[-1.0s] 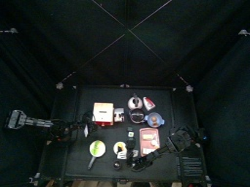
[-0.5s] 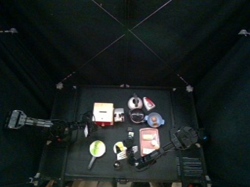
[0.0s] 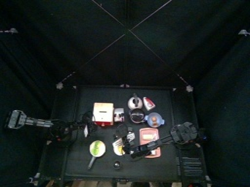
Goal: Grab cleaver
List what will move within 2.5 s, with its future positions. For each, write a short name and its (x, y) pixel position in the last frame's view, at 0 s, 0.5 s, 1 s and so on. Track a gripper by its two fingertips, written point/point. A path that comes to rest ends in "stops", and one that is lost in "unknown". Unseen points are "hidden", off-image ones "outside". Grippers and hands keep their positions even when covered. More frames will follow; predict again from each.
right gripper: (114, 137)/(127, 129) (111, 127)/(124, 119) (111, 123)/(124, 116) (111, 121)/(124, 115) stops

